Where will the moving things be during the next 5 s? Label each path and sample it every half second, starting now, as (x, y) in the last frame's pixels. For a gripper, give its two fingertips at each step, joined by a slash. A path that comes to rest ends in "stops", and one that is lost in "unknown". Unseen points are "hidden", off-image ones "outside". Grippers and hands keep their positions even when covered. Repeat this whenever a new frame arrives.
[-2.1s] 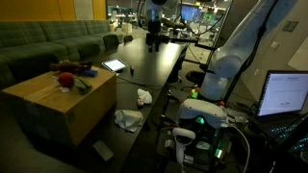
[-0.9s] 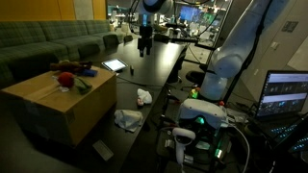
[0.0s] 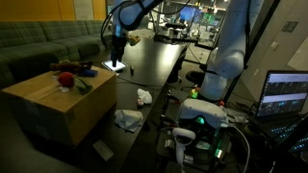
blue sponge: (88, 73) (88, 73) (88, 73) (88, 73) (88, 73) (88, 73) (87, 73) (90, 73) (101, 73) (112, 73) (121, 76)
gripper: (119, 62)/(115, 67) (107, 64)/(104, 70) (100, 67)/(97, 73) (97, 68)/(94, 74) (94, 69)/(91, 75) (93, 70)/(90, 75) (93, 71)/(90, 76) (92, 71)/(90, 74) (94, 71)/(93, 73) (111, 75)/(111, 76) (130, 82)/(130, 82)

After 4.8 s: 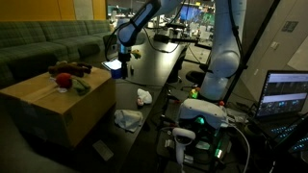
blue sponge: (118, 74) (125, 81) (127, 95) (128, 107) (128, 110) stops
white plush toy: (144, 97) (144, 97) (144, 97) (144, 97) (144, 97) (144, 97) (144, 97) (144, 97) (143, 96) (143, 94) (141, 84)
gripper: (124, 78)/(124, 79) (133, 86)/(133, 86) (131, 89)/(130, 90) (133, 85)/(130, 90) (141, 84)/(137, 90) (145, 89)/(141, 94) (146, 91)/(141, 96) (145, 92)/(140, 97) (143, 94)/(141, 96) (142, 94)/(142, 94) (140, 85)/(140, 85)

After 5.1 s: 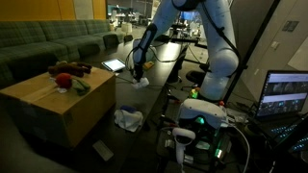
white plush toy: (141, 83) (126, 71) (111, 66) (99, 67) (93, 73) stops
gripper: (139, 83)/(139, 83) (125, 70)/(125, 70) (109, 64)/(109, 64) (96, 65)/(95, 65) (90, 71)/(90, 71) (92, 71)/(90, 73) (93, 65)/(87, 70) (89, 56)/(82, 62) (80, 53)/(73, 59) (79, 60)/(74, 67) (81, 62)/(77, 69)

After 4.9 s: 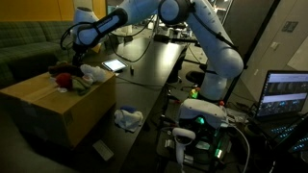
brown plush toy: (70, 69) (70, 68) (70, 68) (70, 67) (75, 58) (81, 50) (94, 46) (110, 49) (127, 61) (138, 78) (140, 88)
gripper: (80, 61)/(76, 69) (82, 64)/(78, 71) (81, 66)/(79, 71) (79, 65)/(78, 67) (77, 60)/(76, 62) (85, 49)/(84, 50) (102, 44)/(100, 45) (118, 49)/(116, 50) (134, 59)/(132, 60) (147, 78)/(146, 79) (146, 88)/(145, 89)

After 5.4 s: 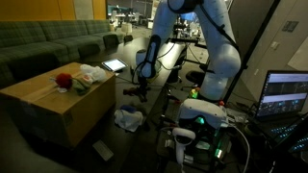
gripper: (144, 92)/(142, 93) (143, 94)/(141, 95) (143, 92)/(139, 96) (144, 89)/(138, 94) (140, 89)/(134, 94) (137, 93)/(132, 100) (135, 103)/(130, 111) (136, 110)/(130, 119) (138, 115)/(133, 124) (139, 119)/(134, 127) (139, 121)/(134, 130)

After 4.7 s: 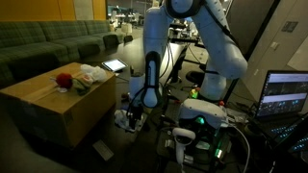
white cloth: (128, 120) (128, 120) (128, 120) (128, 120) (128, 120) (127, 119) (126, 117) (125, 116) (122, 113) (113, 99) (104, 77)
gripper: (139, 120)/(133, 129) (138, 121)/(134, 130) (137, 120)/(133, 129) (136, 121)/(132, 130) (136, 121)/(132, 130) (135, 120)/(132, 128) (134, 121)/(133, 123) (135, 119)/(134, 120) (129, 107)/(129, 108) (121, 92)/(121, 93) (114, 69)/(113, 70)

